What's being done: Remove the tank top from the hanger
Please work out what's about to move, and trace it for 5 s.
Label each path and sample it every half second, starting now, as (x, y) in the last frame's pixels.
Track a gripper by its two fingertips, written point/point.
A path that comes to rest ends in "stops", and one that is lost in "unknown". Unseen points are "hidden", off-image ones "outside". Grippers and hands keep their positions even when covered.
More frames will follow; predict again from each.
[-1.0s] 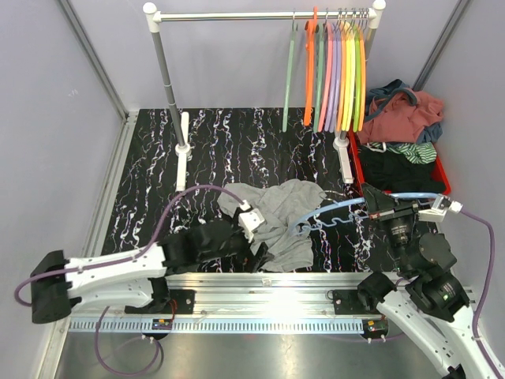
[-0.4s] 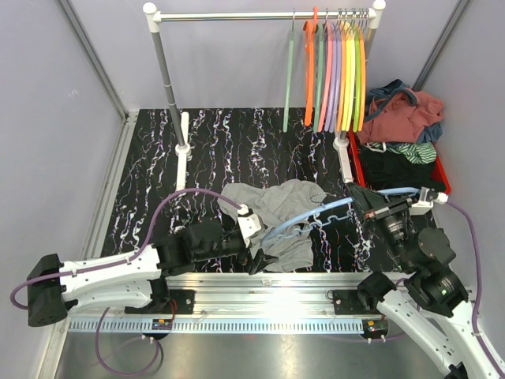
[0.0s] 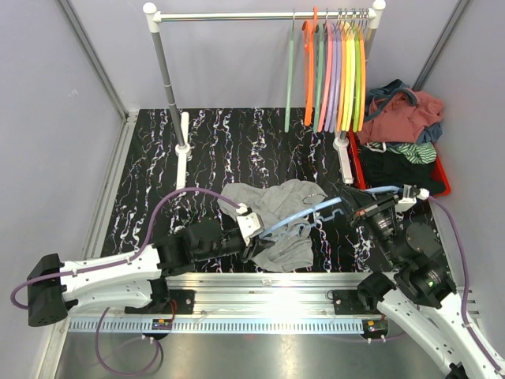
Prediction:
light blue hanger: (328, 210) (315, 204) (252, 198) (219, 134) (221, 75) (216, 70) (224, 65) (227, 70) stops
grey tank top: (275, 222) (275, 222) (275, 222) (275, 222) (275, 222) (275, 222) (275, 222) (275, 222) (270, 211) (267, 205) (273, 209)
pale green hanger: (290, 76) (291, 76) (290, 76) (291, 76) (291, 75) (291, 74) (293, 75) (294, 75) (294, 75) (284, 74) (304, 71)
robot's left gripper: (272, 235)/(275, 242) (267, 236)/(268, 238) (227, 235)/(228, 236) (199, 177)/(201, 177) (204, 105)/(206, 105) (205, 104)/(207, 105) (191, 133)/(222, 137) (175, 178)/(205, 181) (174, 187)/(202, 192) (172, 189)/(200, 195) (171, 191)/(200, 196)
robot's right gripper: (335, 184)/(335, 184) (352, 178)/(345, 192) (415, 191)/(403, 201) (339, 184)/(357, 195) (306, 224)/(327, 230) (308, 225)/(328, 230) (293, 224)/(316, 228) (271, 246)/(293, 244) (291, 236)/(291, 236) (255, 186)/(274, 184) (267, 204)/(291, 203)

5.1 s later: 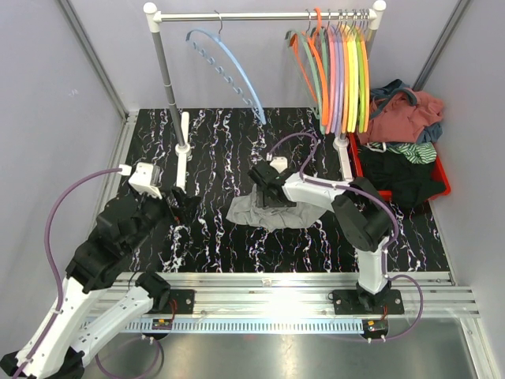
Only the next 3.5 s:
grey tank top: (274, 209) (284, 223) (352, 176) (406, 101) (401, 102) stops
robot's left gripper: (171, 191)/(200, 196) (173, 193)/(201, 199) (178, 193)/(205, 199) (190, 192)/(215, 200) (185, 192)/(210, 201) (184, 193)/(210, 202) (187, 187)/(212, 198) (192, 186)/(216, 198)
robot's right gripper: (268, 205)/(289, 204) (286, 216)/(286, 216) (359, 184)/(359, 184) (422, 82)/(423, 82) (388, 112)/(389, 114) (405, 70)/(424, 93) (345, 168)/(359, 172) (335, 201)/(346, 193)

